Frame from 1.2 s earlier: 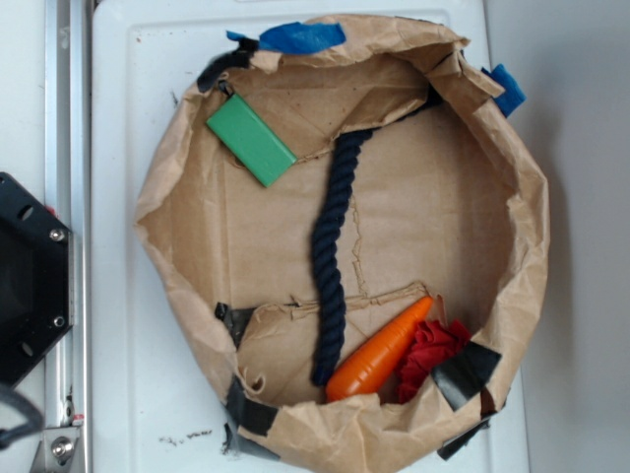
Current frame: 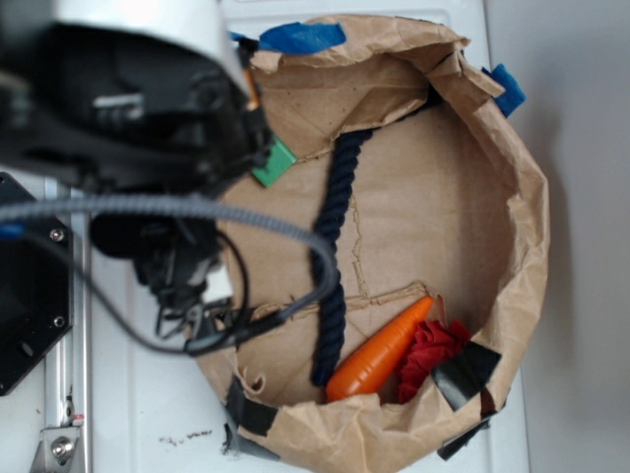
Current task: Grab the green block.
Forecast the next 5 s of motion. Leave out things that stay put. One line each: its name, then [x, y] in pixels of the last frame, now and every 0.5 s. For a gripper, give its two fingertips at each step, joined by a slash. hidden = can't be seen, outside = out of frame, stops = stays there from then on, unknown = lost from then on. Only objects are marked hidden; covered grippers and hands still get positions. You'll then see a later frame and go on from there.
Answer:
robot's right gripper: [174, 164]/[202, 295] [215, 153]/[222, 282] [267, 181]/[214, 286] [312, 154]/[256, 244] [324, 160]/[262, 231] [358, 153]/[290, 210] [353, 133]/[287, 189] [329, 134]/[271, 196] [318, 146]/[258, 210] [310, 160]/[249, 224] [281, 201]/[221, 265]

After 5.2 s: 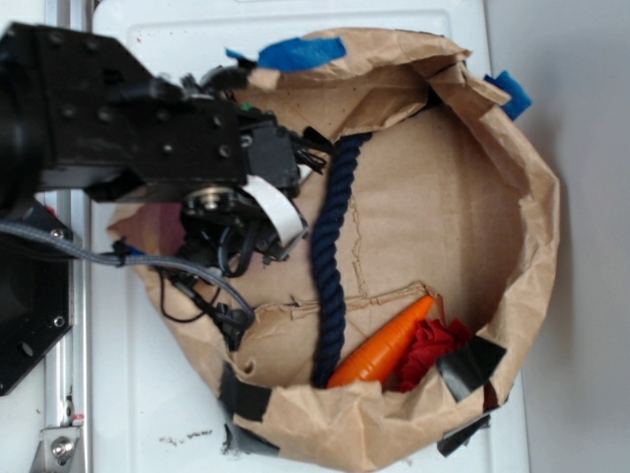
green block: [251, 140] hidden hidden hidden hidden hidden hidden hidden hidden [258, 146] [264, 147]
robot's right gripper: [289, 208]/[230, 271] [307, 205]/[252, 262] [295, 212]/[261, 246] [310, 142]/[251, 206] [272, 134]/[211, 203] [265, 134]/[209, 204] [286, 118]/[236, 193] [285, 120]/[238, 194] [293, 131]/[250, 201] [296, 141]/[263, 193] [310, 137]/[278, 195]

